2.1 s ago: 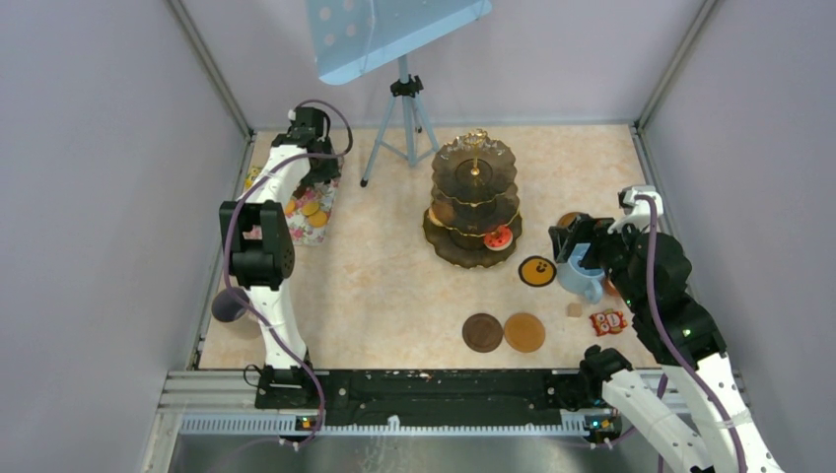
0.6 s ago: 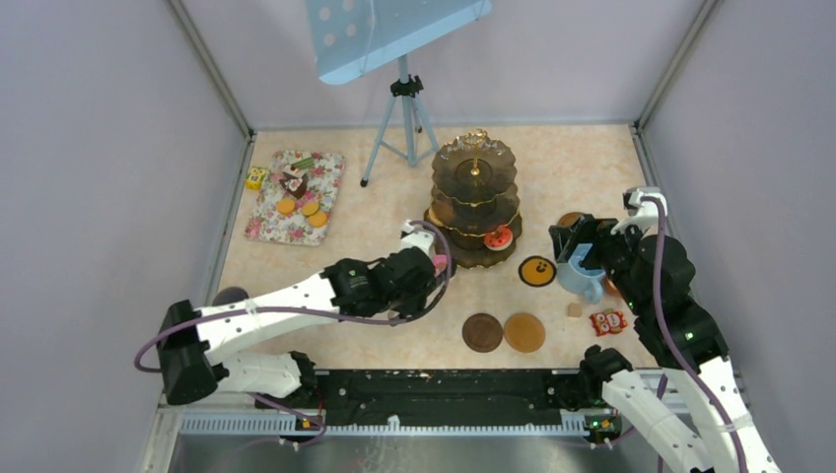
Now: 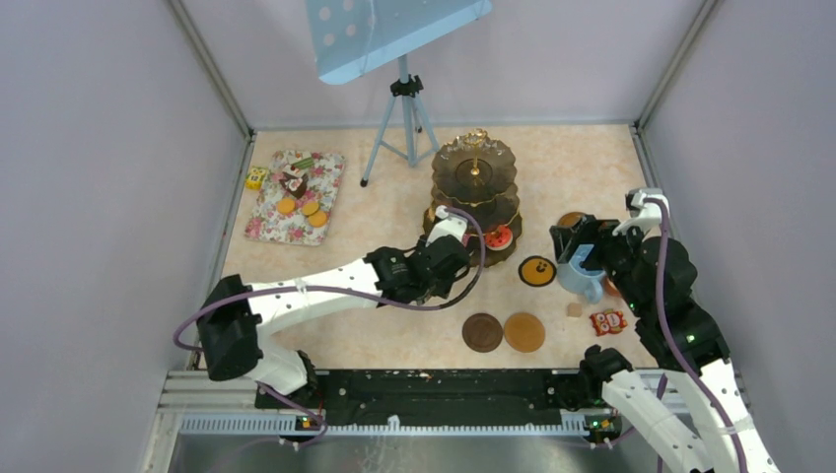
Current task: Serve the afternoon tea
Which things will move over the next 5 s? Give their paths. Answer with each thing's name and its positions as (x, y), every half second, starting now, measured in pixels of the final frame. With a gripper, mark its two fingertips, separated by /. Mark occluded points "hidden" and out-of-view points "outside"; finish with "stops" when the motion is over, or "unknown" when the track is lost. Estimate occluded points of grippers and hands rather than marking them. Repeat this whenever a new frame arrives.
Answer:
black-tipped serving tongs: (441, 274) (443, 272) (444, 269) (445, 268) hidden hidden (284, 191) (291, 193) (292, 195) (292, 196) (307, 198)
robot's left gripper: (429, 272)/(446, 279) (436, 269)/(454, 277) (431, 269)/(453, 278) (406, 271)/(426, 281) (312, 237)/(333, 236) (269, 212)/(286, 202) (284, 202)/(300, 191) (287, 206)/(304, 198) stops
robot's right gripper: (553, 226)/(594, 225) (552, 228)/(593, 227) (552, 228)/(593, 227) (552, 228)/(592, 228) (549, 229)/(589, 228) (540, 232)/(579, 231) stops

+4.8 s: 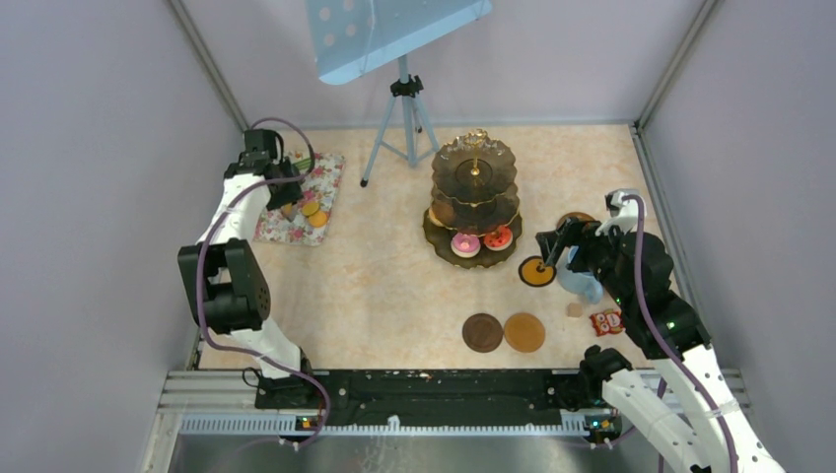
brown pastry: hidden (398, 174) (425, 191) (444, 206) stops
black-tipped serving tongs: (290, 195) (347, 207) (394, 220) (415, 222) (421, 219) (422, 218) (384, 223) (298, 198) hidden hidden hidden
robot's left gripper: (285, 205)/(299, 199) (333, 213)/(350, 213) (390, 229)/(405, 233) (411, 221)/(425, 226) (418, 215)/(434, 221) (416, 213)/(434, 220) (372, 224)/(389, 231) (285, 211)/(303, 207) (294, 199)/(311, 193) (292, 196)/(306, 191) (287, 199)/(301, 194)

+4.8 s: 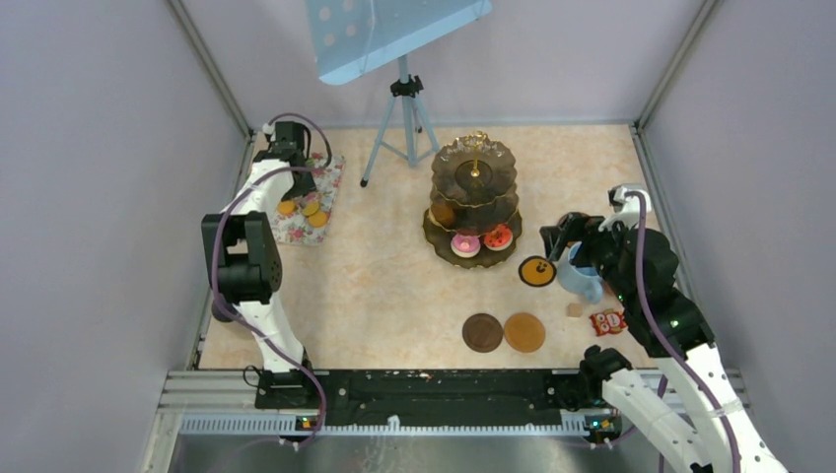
chocolate cake slice: hidden hidden hidden hidden (395, 208) (421, 224) (464, 223) (492, 209) (501, 205) (501, 209) (500, 212)
black-tipped serving tongs: hidden hidden hidden (293, 196) (336, 219) (384, 254) (419, 250) (448, 234) (461, 229) stops
robot's left gripper: (290, 198)/(304, 193) (286, 201)/(300, 196) (289, 199)/(300, 196) (289, 203)/(301, 200) (335, 226)/(348, 225) (373, 264)/(384, 270) (409, 252)/(419, 260) (437, 235)/(447, 243) (448, 230)/(458, 239) stops

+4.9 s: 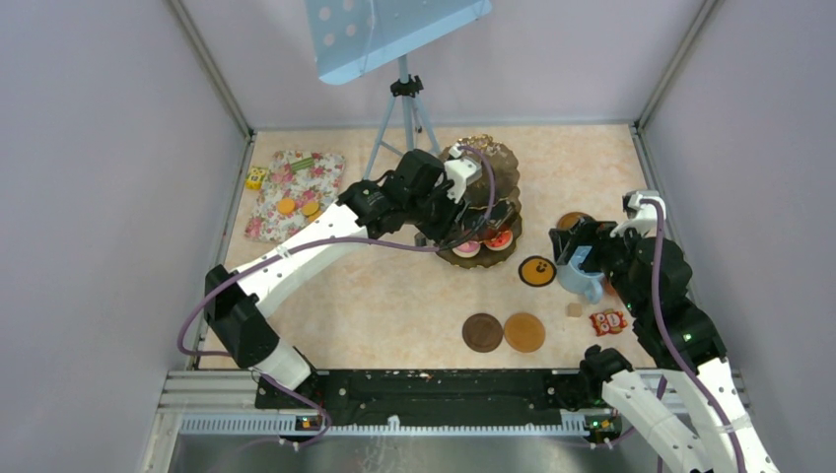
black-tipped serving tongs: (464, 227) (399, 230) (334, 222) (277, 178) (269, 160) (273, 155) (277, 167) (283, 178) hidden hidden hidden
robot's left gripper: (450, 226)/(461, 236) (416, 241)/(428, 250) (306, 223)/(323, 224) (280, 190)/(292, 184) (271, 166)/(282, 159) (279, 169)/(289, 163) (285, 184)/(295, 178) (288, 195)/(299, 190) (300, 178)/(318, 170) (310, 186)/(330, 177) (315, 191)/(333, 183)

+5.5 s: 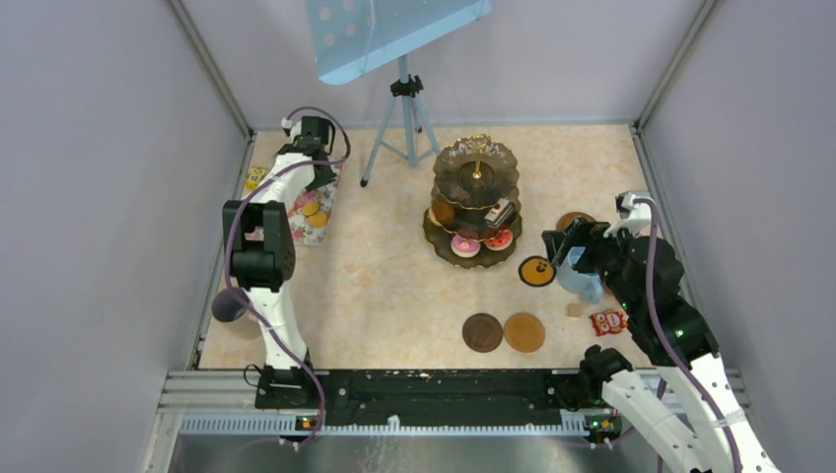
green cake slice: hidden hidden (351, 192) (435, 224) (460, 221) (469, 220) stops
black-tipped serving tongs: hidden hidden (328, 221) (390, 253) (419, 243) (432, 236) (424, 238) (373, 227) (318, 211) (322, 226) (338, 246)
robot's left gripper: (314, 187)/(322, 184) (299, 194)/(309, 191) (350, 240)/(360, 240) (384, 264)/(392, 268) (413, 248)/(421, 254) (424, 240)/(435, 247) (424, 237)/(437, 246) (357, 234)/(376, 244) (293, 216)/(314, 211) (300, 223)/(320, 216) (311, 243)/(344, 232)

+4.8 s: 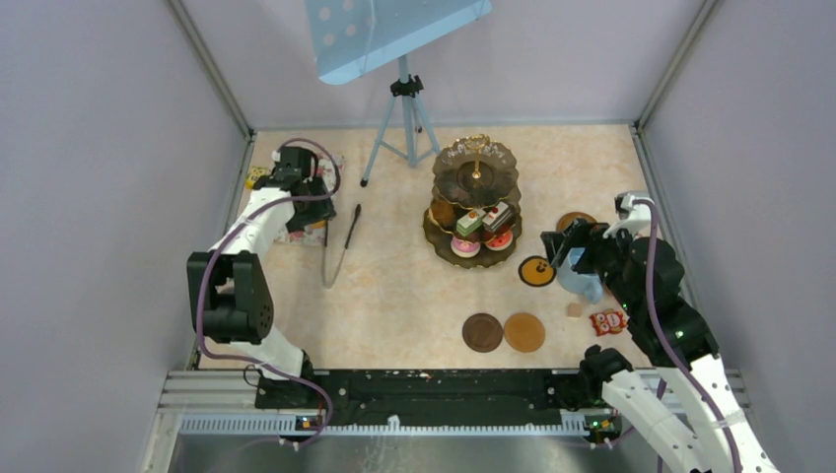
black-tipped serving tongs: (338, 246) (338, 246) (350, 242) (351, 241) (351, 239) (330, 231) (302, 221) stops
robot's left gripper: (305, 228)/(330, 219) (322, 263)/(355, 254) (349, 269)/(381, 262) (344, 258)/(370, 248) (349, 252)/(366, 245) (345, 251)/(358, 247) (310, 229)/(325, 224) (280, 235)/(294, 228) (294, 241)/(307, 234) stops

